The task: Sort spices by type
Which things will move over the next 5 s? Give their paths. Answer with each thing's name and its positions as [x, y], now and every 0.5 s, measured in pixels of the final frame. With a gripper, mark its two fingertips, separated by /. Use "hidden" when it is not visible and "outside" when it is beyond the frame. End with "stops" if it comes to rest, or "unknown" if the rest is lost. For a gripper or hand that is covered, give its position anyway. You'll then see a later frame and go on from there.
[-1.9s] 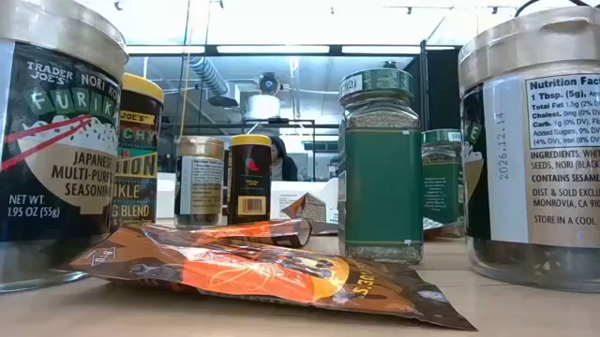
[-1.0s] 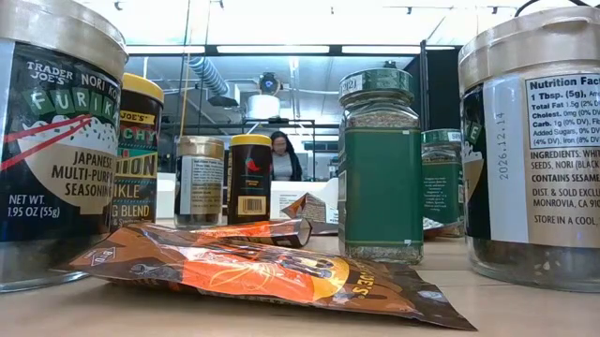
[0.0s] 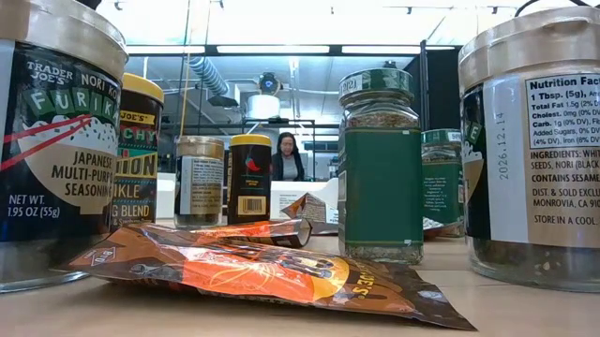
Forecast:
right gripper: outside outside outside outside outside outside [439, 154]/[478, 154] [433, 183]/[473, 183] [431, 183]/[473, 183] [431, 183]/[473, 183] [431, 165]/[473, 165]

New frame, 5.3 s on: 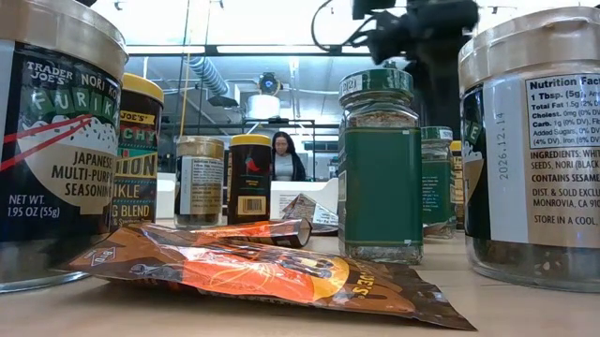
yellow-lidded dark spice jar: [461, 184] [461, 184] [461, 184] [450, 156] [435, 130] [439, 151] hidden hidden hidden hidden hidden
right gripper: [431, 154]/[473, 154] [436, 168]/[480, 168] [439, 183]/[478, 183] [431, 152]/[466, 152] [430, 125]/[448, 122] [433, 144]/[452, 142] [432, 158]/[454, 156] [431, 168]/[454, 166] [430, 156]/[453, 154] [444, 168]/[467, 166] [451, 181]/[474, 179]

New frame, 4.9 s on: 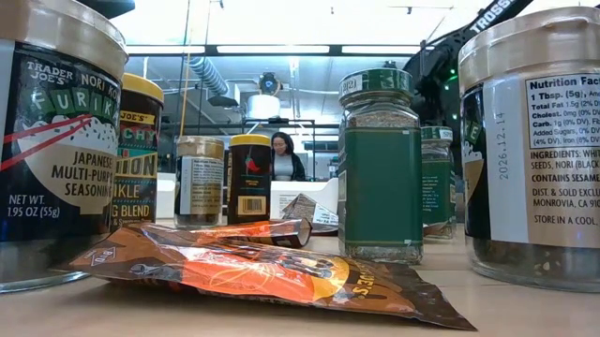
right gripper: [452, 183]/[474, 181] [450, 176]/[473, 174] [450, 175]/[473, 173] [439, 176]/[467, 175] [439, 185]/[469, 183] [443, 185]/[474, 183] [438, 173]/[468, 173] [425, 151]/[453, 153] [412, 128]/[438, 132] [412, 148]/[440, 151] [403, 164]/[439, 164]

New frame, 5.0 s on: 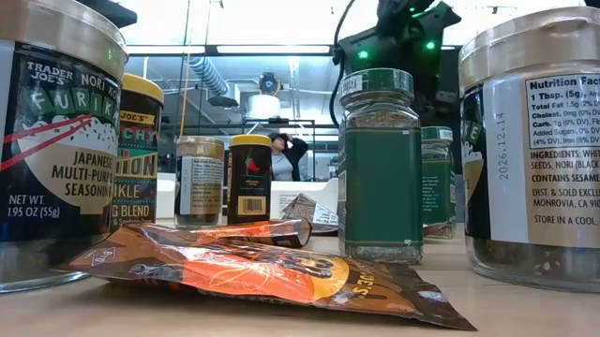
right gripper: [403, 164]/[439, 164] [443, 190]/[476, 190] [441, 183]/[475, 183] [427, 162]/[465, 162] [432, 164]/[468, 164] [439, 179]/[473, 179] [449, 186]/[480, 186] [471, 172]/[503, 172] [495, 170]/[528, 170] [494, 198]/[527, 198] [475, 204]/[511, 204]

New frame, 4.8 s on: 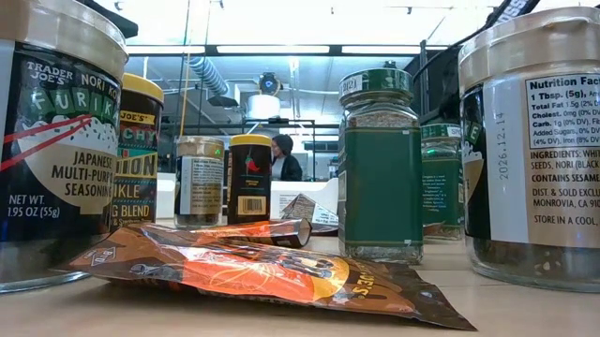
right gripper: [478, 211]/[514, 211] [468, 191]/[505, 191] [459, 194]/[497, 194] [455, 208]/[492, 208] [457, 203]/[495, 203] [462, 185]/[502, 185] [467, 166]/[508, 166] [473, 170]/[514, 170] [480, 188]/[520, 188] [487, 206]/[525, 206] [491, 209]/[528, 209]

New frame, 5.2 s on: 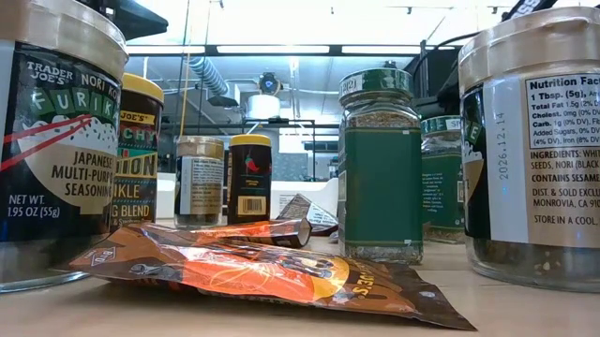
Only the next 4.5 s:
right gripper: [492, 211]/[530, 211] [486, 194]/[523, 194] [479, 177]/[517, 177] [502, 191]/[540, 191] [525, 206]/[562, 206] [526, 201]/[563, 201] [530, 178]/[567, 178] [506, 131]/[548, 131] outside outside

